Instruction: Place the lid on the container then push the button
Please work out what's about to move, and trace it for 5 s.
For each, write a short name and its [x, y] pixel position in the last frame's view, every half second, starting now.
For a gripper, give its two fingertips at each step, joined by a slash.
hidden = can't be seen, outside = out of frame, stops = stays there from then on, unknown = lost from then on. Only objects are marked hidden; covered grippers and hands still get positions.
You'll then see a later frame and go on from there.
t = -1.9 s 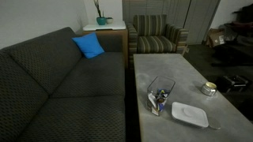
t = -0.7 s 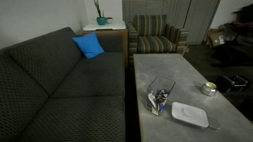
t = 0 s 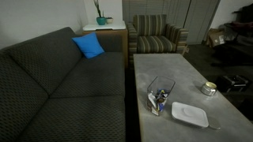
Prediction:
gripper: outside outside outside outside/[247, 26] [232, 64]/[224, 69] [222, 80]/[217, 85] [220, 86]/[214, 95] [215, 110]/[207, 120] [214, 114]/[205, 124] [205, 101]/[195, 111] [193, 99]/[184, 107]

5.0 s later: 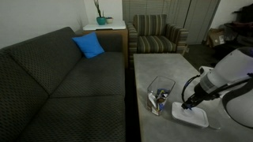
gripper: [193, 99]/[184, 107] [186, 104]/[176, 111] [187, 105]/[177, 111] [190, 103]/[179, 109] [195, 107]/[184, 113] [206, 109]/[193, 116] [200, 111]/[187, 116] [199, 108]/[186, 112] [194, 107]/[181, 110] [194, 109]/[181, 111] [196, 111]/[183, 113]

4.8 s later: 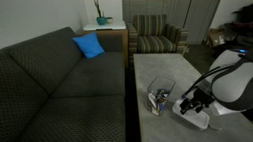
white rectangular push-button lid: [191, 114] [191, 114] [191, 114] [192, 113] [191, 113] [189, 112] [191, 108] [196, 96] [198, 82] [194, 68] [174, 62]
gripper: [196, 111]/[183, 113] [196, 110]/[183, 113] [196, 110]/[182, 112] [196, 110]/[183, 112] [195, 109]/[184, 110] [192, 108]/[184, 108] [193, 104]/[185, 106] [198, 91]/[191, 94] [201, 78]/[197, 83] [192, 61]/[192, 68] [171, 56]/[171, 63]

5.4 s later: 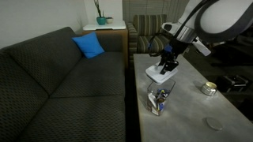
white rectangular push-button lid: [162, 73] [161, 81] [160, 83] [160, 83] [162, 85] [166, 90] stops
clear plastic container of candy: [159, 96] [159, 96] [159, 96] [159, 96] [160, 97] [164, 101] stops
gripper: [160, 67]/[162, 73] [159, 76]/[162, 82] [157, 77]/[162, 83] [157, 77]/[162, 83] [160, 78]/[164, 84] [164, 83]/[168, 90] [164, 82]/[171, 93] [166, 79]/[170, 89] [172, 79]/[173, 83] [171, 81]/[171, 81] [169, 85]/[169, 85]

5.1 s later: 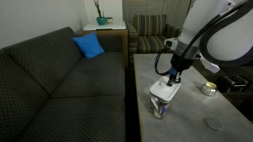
gripper: [169, 85]/[169, 85] [163, 80]/[163, 80] [162, 80]/[161, 80] [165, 81]/[165, 81] [168, 88]/[168, 89] [167, 88]/[167, 88] [167, 86]/[167, 86] [167, 83]/[167, 83] [165, 79]/[165, 79] [163, 79]/[163, 79] [162, 84]/[162, 84]

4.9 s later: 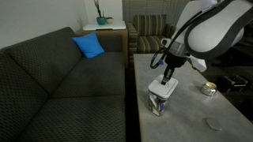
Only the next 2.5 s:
gripper: [163, 83]/[163, 84] [162, 83]/[162, 84] [162, 83]/[162, 83] [165, 81]/[165, 81] [169, 80]/[170, 86] [171, 80]/[173, 91]

